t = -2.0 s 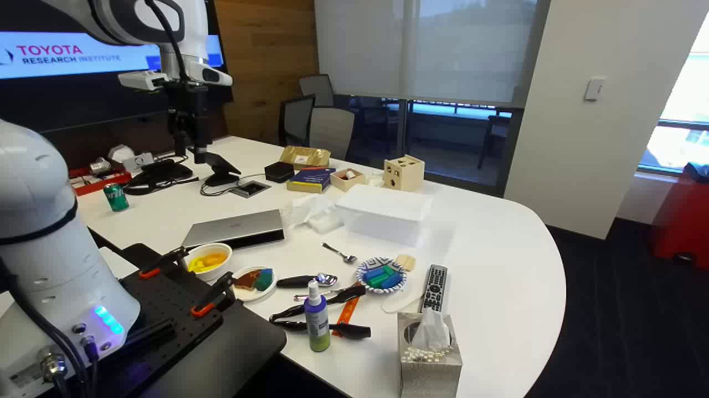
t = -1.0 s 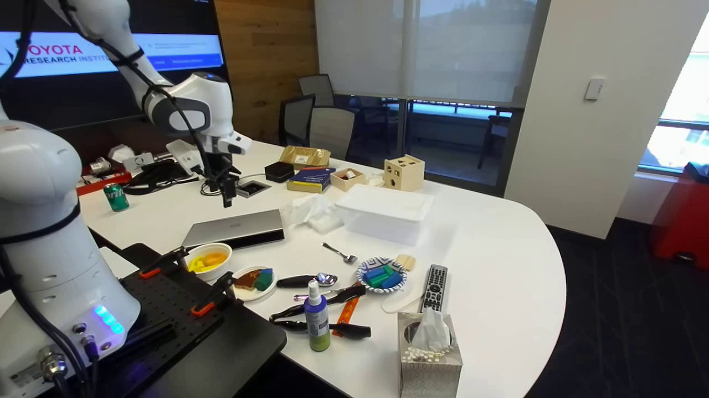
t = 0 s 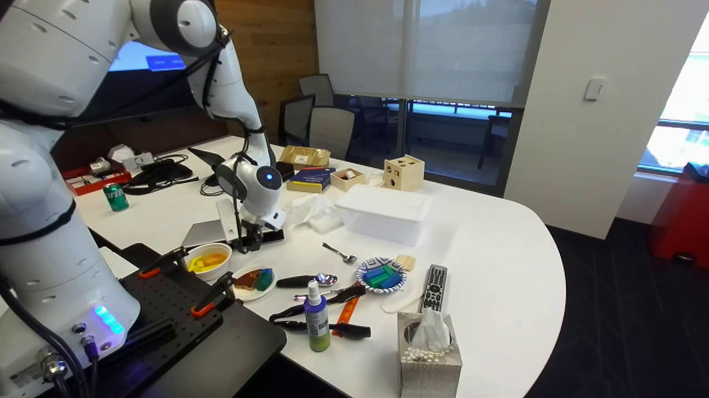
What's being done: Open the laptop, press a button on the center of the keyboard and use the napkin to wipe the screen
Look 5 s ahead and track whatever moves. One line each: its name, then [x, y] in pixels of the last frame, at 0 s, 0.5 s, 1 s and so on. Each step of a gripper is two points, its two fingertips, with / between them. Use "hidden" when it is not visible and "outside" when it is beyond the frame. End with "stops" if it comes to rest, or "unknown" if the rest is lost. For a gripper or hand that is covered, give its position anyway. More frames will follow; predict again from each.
gripper: [250, 249]/[243, 228] [252, 254]/[244, 233] [249, 248]/[240, 227] [251, 239]/[241, 219] [251, 237]/[241, 217] [251, 237]/[239, 218] [250, 236]/[238, 217] [250, 231]/[235, 212] [250, 221]/[233, 203] [248, 210]/[230, 193] [244, 201]/[225, 186]

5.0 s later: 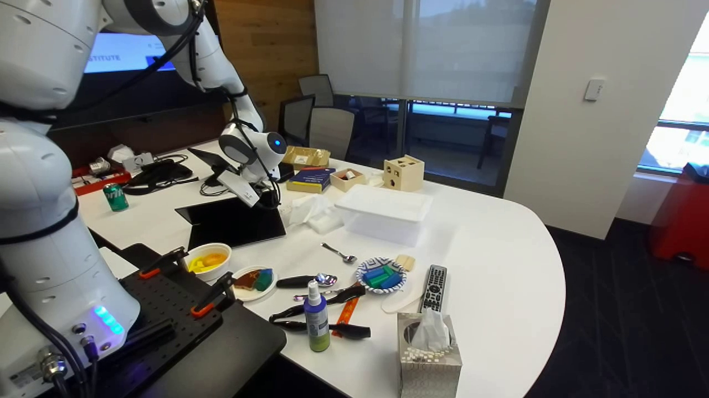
silver laptop: [233, 221] [232, 217] [230, 213] [230, 209] stops
gripper: [244, 201]/[225, 186] [242, 194]/[222, 181] [241, 184]/[220, 172] [240, 175]/[218, 165] [239, 172]/[218, 162] [239, 171]/[219, 161] [240, 171]/[219, 162] [241, 180]/[220, 171] [241, 197]/[231, 194] [240, 213]/[240, 213] [240, 222]/[239, 222]

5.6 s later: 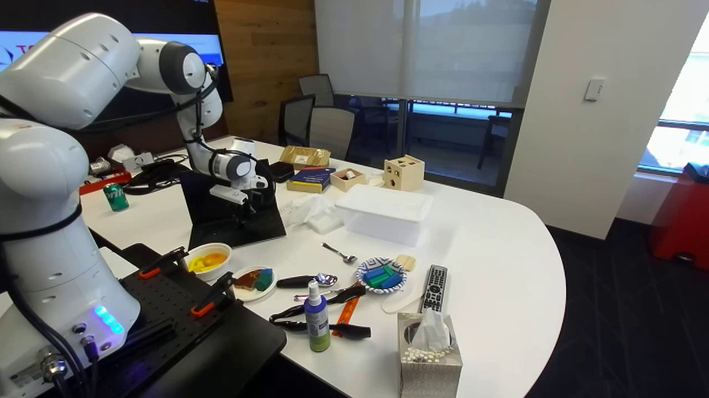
white paper napkin: [305, 210] [305, 210] [305, 210] [305, 210] [305, 210] [305, 210] [307, 210] [303, 206] [284, 196] [261, 194] [238, 197]
gripper: [242, 227]/[242, 227] [244, 226]/[242, 225] [257, 211]/[253, 210] [291, 205]/[279, 201] [300, 203]/[287, 199] [306, 209]/[295, 205] [306, 210]/[302, 209] [299, 207]/[299, 207] [273, 194]/[273, 194] [244, 186]/[244, 185] [223, 185]/[223, 185]

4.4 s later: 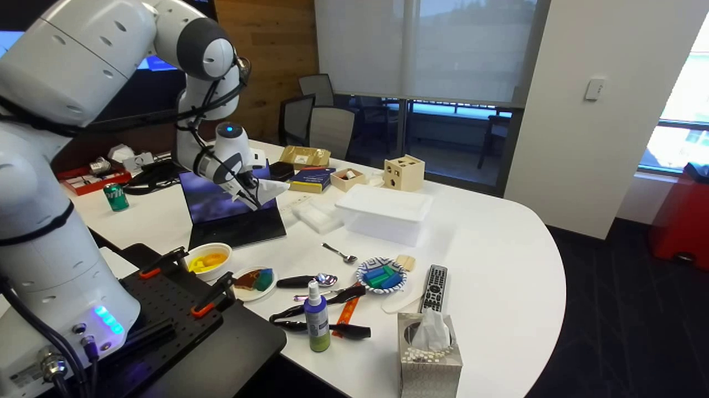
white paper napkin: [265, 193] [245, 196] [209, 200] [215, 195] [220, 190] [237, 185] [249, 184] [252, 189] [247, 194] [239, 198] [227, 200]
gripper: [247, 187]/[247, 187] [231, 184]/[231, 183] [198, 188]/[197, 188] [194, 187]/[194, 187] [207, 178]/[206, 178] [226, 173]/[226, 173] [242, 172]/[241, 172] [245, 177]/[245, 177] [239, 182]/[239, 182] [230, 187]/[230, 187] [215, 191]/[215, 191]

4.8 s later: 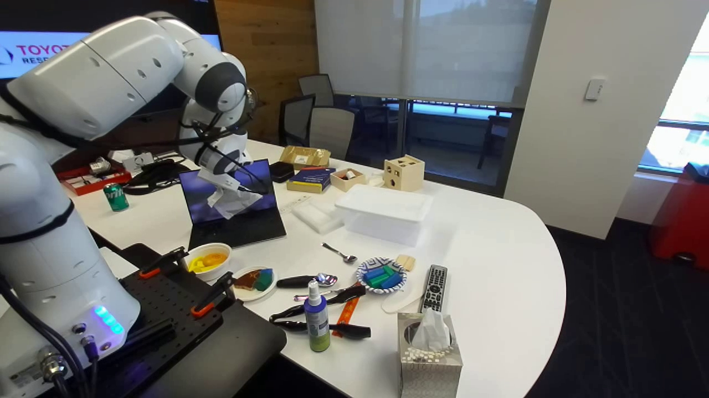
white paper napkin: [232, 200] [220, 201] [219, 196] [225, 190] [243, 182] [259, 186] [275, 190] [290, 195] [306, 200] [315, 202] [316, 204]
gripper: [221, 191]/[220, 190] [207, 190]/[207, 190] [204, 186]/[204, 186] [214, 178]/[214, 178] [233, 170]/[233, 170] [252, 171]/[251, 170] [266, 180]/[266, 180] [286, 183]/[285, 183] [304, 188]/[304, 188] [309, 193]/[303, 190] [308, 193]/[295, 185]

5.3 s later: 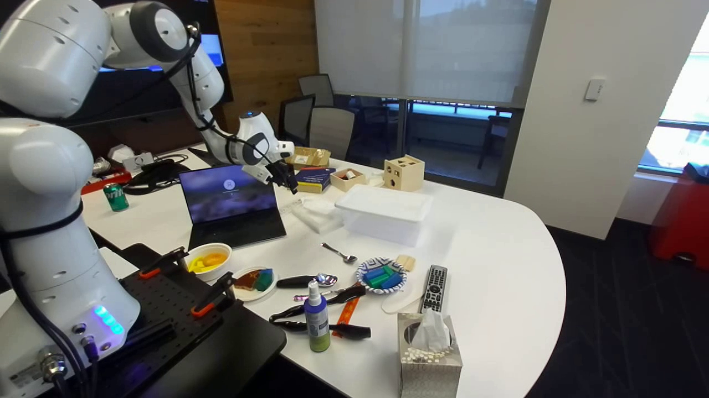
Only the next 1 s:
gripper: [296, 191]/[282, 184] [266, 193]/[253, 189] [239, 193]/[221, 190]

